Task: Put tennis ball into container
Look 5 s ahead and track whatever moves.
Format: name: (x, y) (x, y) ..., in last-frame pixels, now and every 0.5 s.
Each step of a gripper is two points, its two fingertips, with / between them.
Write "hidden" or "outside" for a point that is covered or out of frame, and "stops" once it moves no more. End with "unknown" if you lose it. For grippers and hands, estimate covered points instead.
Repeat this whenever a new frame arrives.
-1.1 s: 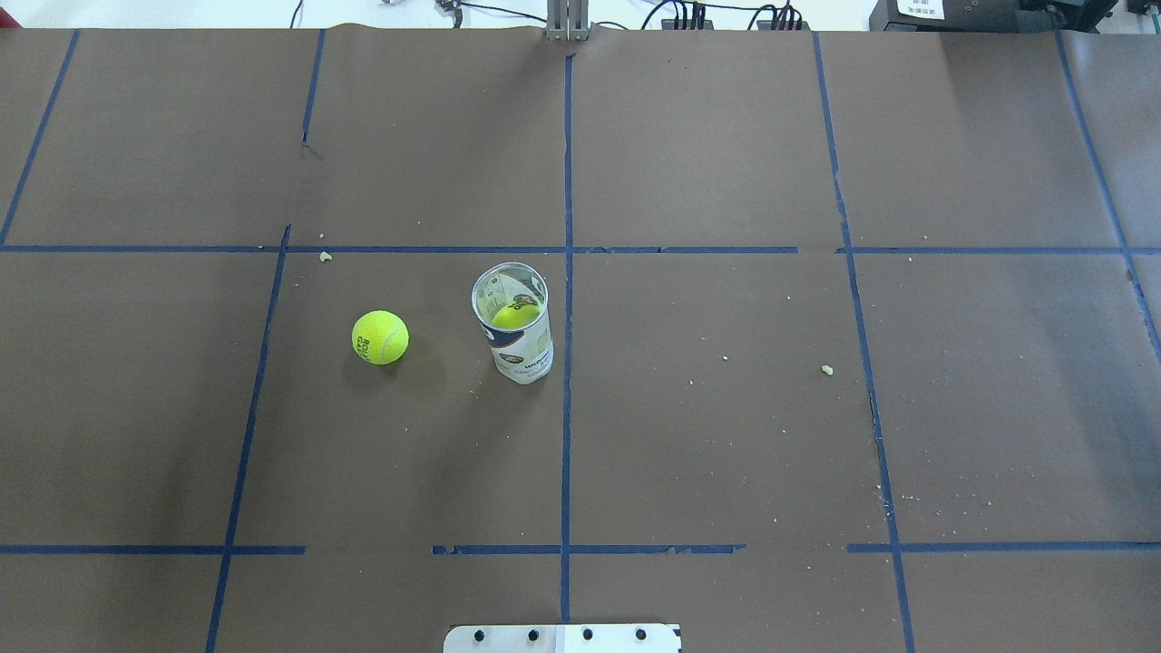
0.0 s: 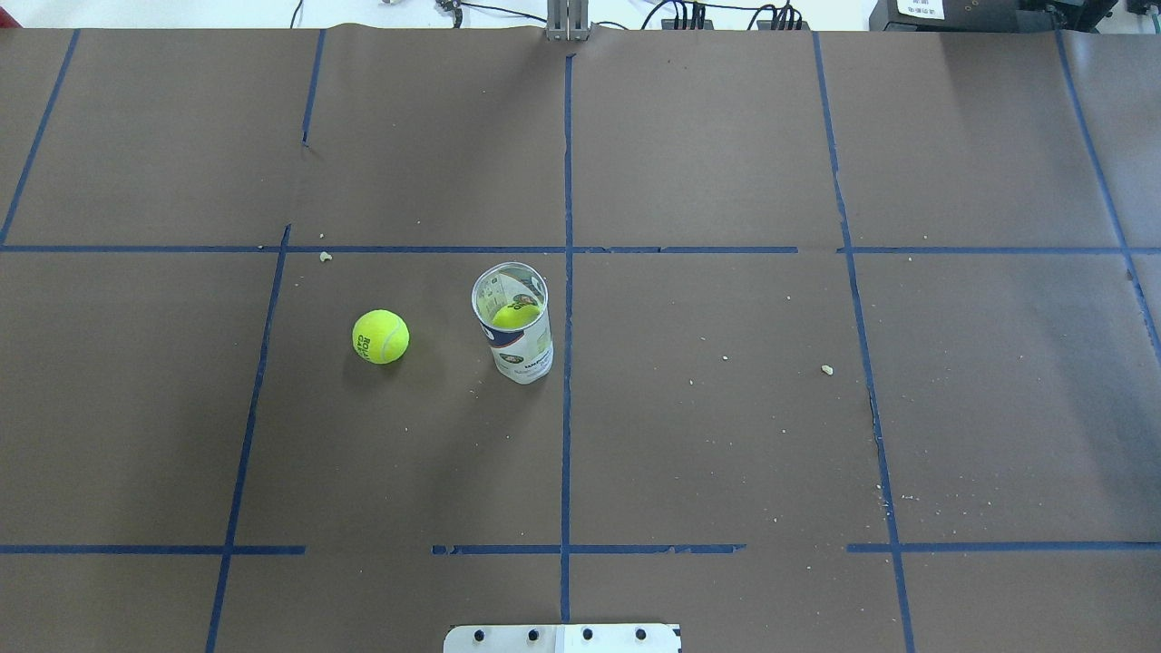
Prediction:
yellow tennis ball: (379, 337) (381, 336) (385, 331) (385, 332) (385, 332) (385, 332) (382, 328) (377, 319) (372, 309) (399, 293) (429, 277)
robot's left gripper: outside (56, 191)/(137, 196) (234, 265)/(313, 261) (296, 310)/(369, 304) (325, 326)/(394, 321) (342, 332)/(408, 329) (347, 337)/(412, 335) (359, 342)/(412, 340) (358, 323)/(404, 321) (262, 261)/(321, 257) (320, 245)/(385, 235)

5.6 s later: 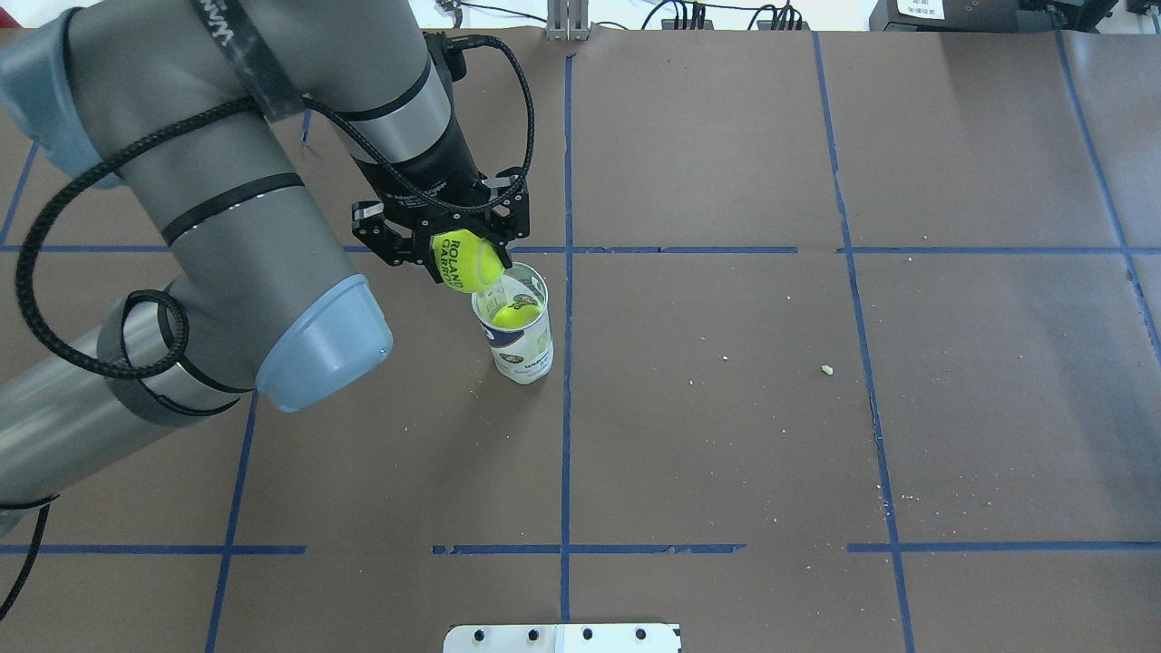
yellow tennis ball: (464, 258) (482, 276) (501, 294) (510, 303) stops
robot's left gripper: (443, 275)/(503, 263) (473, 295)/(532, 283) (474, 295)/(545, 282) (438, 297)/(527, 281) (268, 187)/(357, 178) outside/(62, 137) outside outside outside outside outside

